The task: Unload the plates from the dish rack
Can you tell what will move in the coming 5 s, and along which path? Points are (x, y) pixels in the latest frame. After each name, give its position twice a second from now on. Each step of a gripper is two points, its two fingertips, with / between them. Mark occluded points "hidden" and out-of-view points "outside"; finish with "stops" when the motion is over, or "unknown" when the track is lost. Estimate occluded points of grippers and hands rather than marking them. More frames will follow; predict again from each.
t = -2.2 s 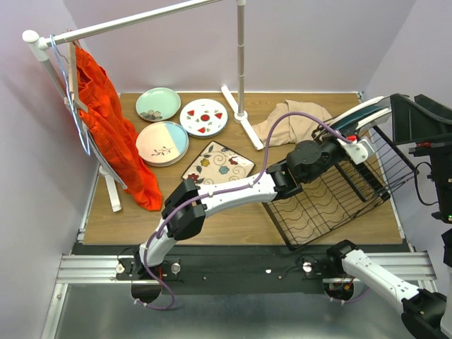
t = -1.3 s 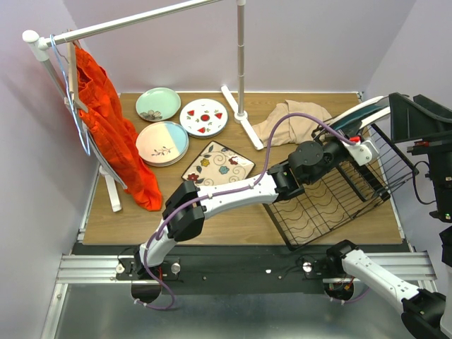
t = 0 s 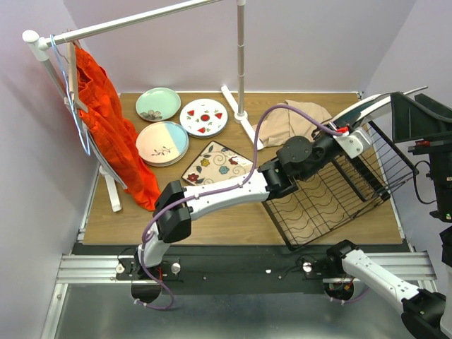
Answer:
white square plate: (380, 109) (376, 106) (373, 107) (376, 122) (370, 138) (344, 136) (286, 128) (242, 126) (215, 128) (203, 128) (202, 128)
robot's left gripper: (360, 115)/(361, 117) (356, 113)/(357, 114) (352, 115)/(353, 116) (359, 119)/(360, 121) (357, 129)/(358, 131) (328, 135)/(329, 136) (249, 114)/(251, 115) (198, 131)/(199, 131) (176, 136)/(177, 136) (168, 137)/(169, 136) (169, 139)/(170, 139)
robot's right gripper: (398, 88)/(419, 91) (398, 88)/(419, 90) (396, 88)/(417, 90) (392, 87)/(414, 89) (388, 87)/(410, 90) (375, 91)/(397, 92) (321, 85)/(342, 83) (258, 110)/(271, 114) (238, 120)/(248, 123) (231, 125)/(241, 129) (226, 131)/(227, 132)

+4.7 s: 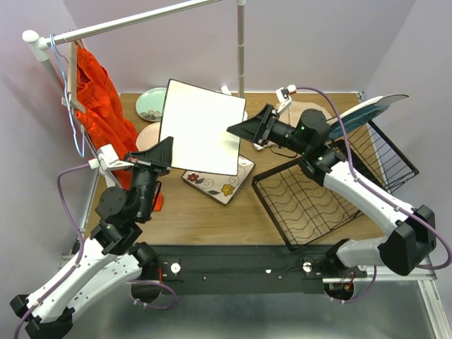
white square plate: (201, 128) (202, 128) (205, 128) (210, 119) (209, 130) (211, 144) (224, 153) (218, 159) (218, 161) stops
robot's left gripper: (169, 137)/(169, 136) (168, 138)/(169, 138) (163, 144)/(163, 138) (161, 152)/(165, 143) (142, 152)/(148, 141) (135, 141)/(144, 131) (138, 141)/(148, 133) stops
robot's right gripper: (228, 128)/(232, 131) (226, 130)/(226, 130) (229, 129)/(229, 129) (234, 123)/(234, 123) (234, 127)/(235, 127) (231, 148)/(231, 148) (239, 158)/(239, 158) (234, 161)/(234, 161) (233, 165)/(233, 165) stops

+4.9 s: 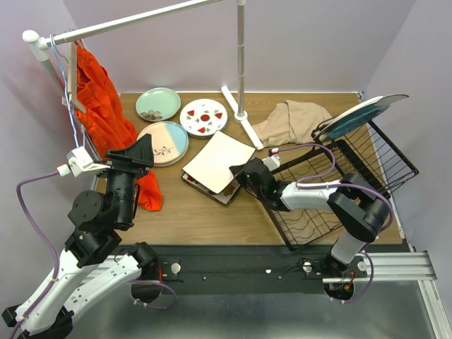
robot's left gripper: (138, 141)/(148, 133) (139, 141)/(150, 133) (141, 140)/(152, 132) (145, 139)/(156, 132) stops
robot's right gripper: (232, 167)/(232, 167) (231, 169)/(231, 169) (229, 164)/(233, 168) (229, 164)/(236, 172) (232, 164)/(240, 173) (234, 165)/(243, 174) (235, 168)/(244, 177) (233, 167)/(244, 177) stops

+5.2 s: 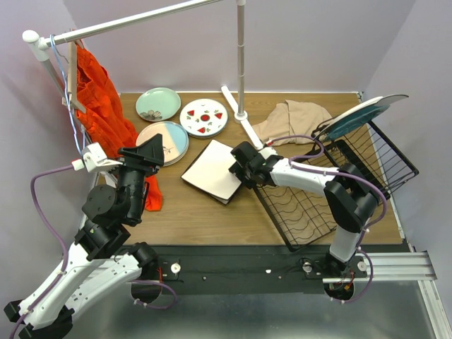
robot's right gripper: (231, 169)/(241, 180) (232, 171)/(242, 181) (234, 173)/(244, 182) (235, 174)/(244, 183) (237, 174)/(246, 182) (236, 174)/(246, 182) (236, 174)/(246, 182) (234, 171)/(247, 181) (236, 167)/(250, 178) (238, 158)/(252, 168) (233, 133)/(249, 140)

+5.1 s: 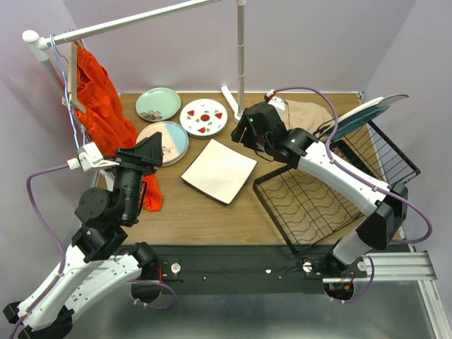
robot's left gripper: (148, 137)/(159, 131) (157, 133)/(172, 130) (173, 129)/(189, 130) (172, 130)/(188, 130) (172, 130)/(188, 131) (186, 130)/(202, 132) (210, 123)/(225, 129) (278, 134)/(290, 145) (323, 134)/(333, 145) (346, 135)/(355, 147) (351, 126)/(361, 137)
robot's right gripper: (232, 132)/(249, 139) (253, 101)/(271, 108) (331, 95)/(346, 108) (329, 122)/(345, 134) (330, 126)/(347, 138) (329, 126)/(345, 138) (312, 112)/(330, 119) (309, 41)/(327, 44) (337, 71)/(352, 68) (377, 87)/(389, 83) (388, 93)/(399, 90)

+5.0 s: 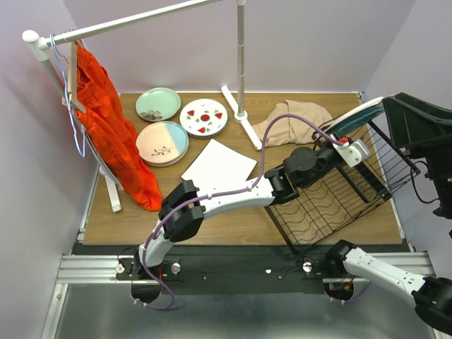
robot's left gripper: (351, 126)/(361, 137) (344, 119)/(357, 133) (344, 123)/(355, 135) (349, 117)/(359, 128) (352, 116)/(360, 125) (354, 117)/(357, 120) (354, 115)/(360, 122) (353, 115)/(356, 118) (352, 117)/(354, 118) (354, 119)/(355, 121) (357, 119)/(358, 120)
robot's right gripper: (388, 93)/(399, 90) (392, 94)/(404, 90) (394, 93)/(405, 90) (400, 93)/(411, 91) stops

